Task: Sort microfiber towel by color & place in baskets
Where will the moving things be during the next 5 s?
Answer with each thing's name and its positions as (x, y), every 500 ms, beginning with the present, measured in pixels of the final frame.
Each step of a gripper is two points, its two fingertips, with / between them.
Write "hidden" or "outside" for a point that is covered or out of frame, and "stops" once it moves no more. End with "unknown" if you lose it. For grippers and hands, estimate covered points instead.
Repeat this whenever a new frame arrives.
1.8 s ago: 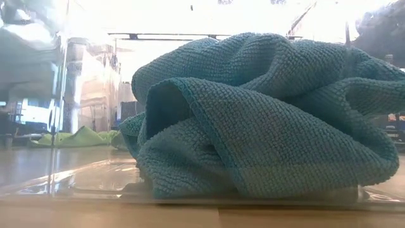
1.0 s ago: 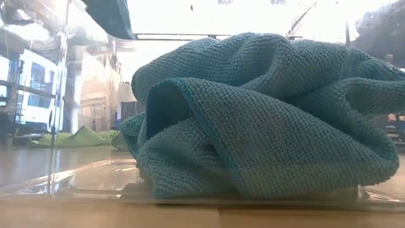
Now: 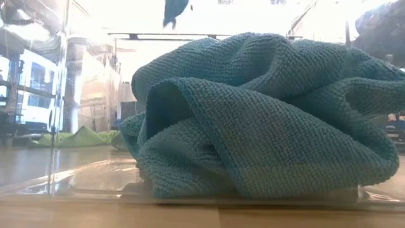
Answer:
teal microfiber towel: (175, 10) hidden (256, 13) (212, 33) (215, 38) (219, 39) (222, 42) (216, 61) (216, 72) (218, 67) (215, 59)
crumpled teal microfiber towel: (263, 118) (263, 118) (263, 119) (263, 122) (263, 122) (263, 122) (263, 124) (261, 132) (262, 136) (264, 135) (263, 132)
left gripper: outside outside outside outside outside (212, 28)/(228, 28) (212, 53)/(228, 53) (210, 104)/(226, 104) (206, 127)/(233, 126) (192, 117)/(244, 115) (184, 75)/(241, 75)

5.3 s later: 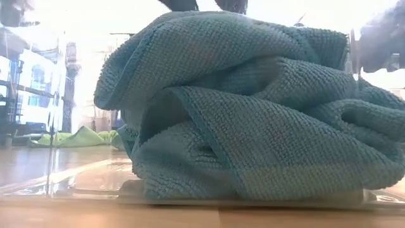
left gripper: (193, 37)/(228, 37) outside outside outside outside outside (120, 0)/(94, 17) (123, 1)/(94, 17) (127, 1)/(94, 17) stops
right gripper: outside outside outside outside (326, 7)/(331, 11) (327, 7)/(331, 11) (317, 11)/(325, 16) (304, 23)/(319, 29) (294, 40)/(315, 45) (283, 63)/(310, 67) (274, 94)/(302, 97)

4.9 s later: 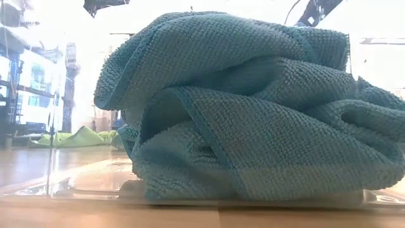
left gripper: (129, 2)/(94, 17) (129, 2)/(94, 17) (129, 2)/(94, 17) (129, 2)/(94, 17) (129, 2)/(94, 17) (129, 2)/(94, 17) (129, 2)/(94, 17) (134, 4)/(97, 21) (140, 7)/(102, 25) stops
right gripper: (275, 89)/(304, 92) (269, 114)/(297, 117) (272, 123)/(291, 125) (275, 133)/(285, 133) (280, 117)/(286, 117) (292, 76)/(299, 76) (299, 58)/(308, 59) (304, 52)/(316, 54) (302, 59)/(321, 61) (301, 68)/(323, 70) (301, 90)/(319, 91)

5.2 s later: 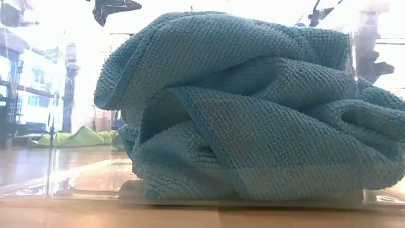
teal microfiber towel: hidden hidden hidden (299, 52) (267, 43) (199, 28) (204, 24) (243, 22) (229, 21) (211, 18) (194, 16)
right gripper: (301, 101)/(316, 103) (305, 92)/(311, 93) (309, 45)/(315, 47) (302, 10)/(307, 12) (271, 3)/(276, 6) outside outside outside outside outside outside

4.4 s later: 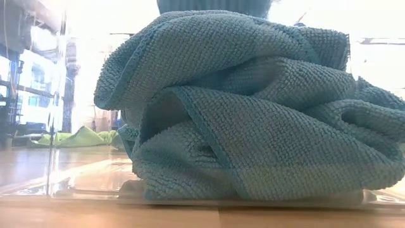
teal microfiber towel: (215, 55) (215, 55) (215, 55) (216, 58) (216, 60) (214, 66) (204, 96) (204, 101) (223, 96) (230, 90) (230, 89)
teal microfiber towel: (215, 19) (198, 16) (186, 15) (201, 23) (215, 30) (216, 35) (217, 60) (211, 67) (225, 56) (226, 47) (225, 46)
crumpled teal microfiber towel: (263, 131) (263, 131) (263, 131) (263, 132) (263, 132) (263, 134) (267, 144) (269, 145) (282, 145) (286, 143) (286, 143)
clear plastic bin: (204, 99) (204, 99) (204, 99) (204, 99) (204, 99) (204, 99) (206, 99) (210, 98) (222, 98) (225, 98) (225, 98)
right gripper: outside outside outside outside outside (215, 28)/(231, 30) (192, 93)/(211, 96) (178, 105)/(202, 108) (148, 77)/(199, 81) outside outside

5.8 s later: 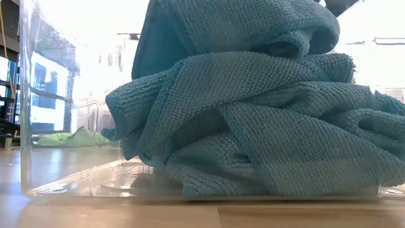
right gripper: (307, 28)/(329, 32) (302, 21)/(322, 24) outside outside outside outside outside outside outside outside outside

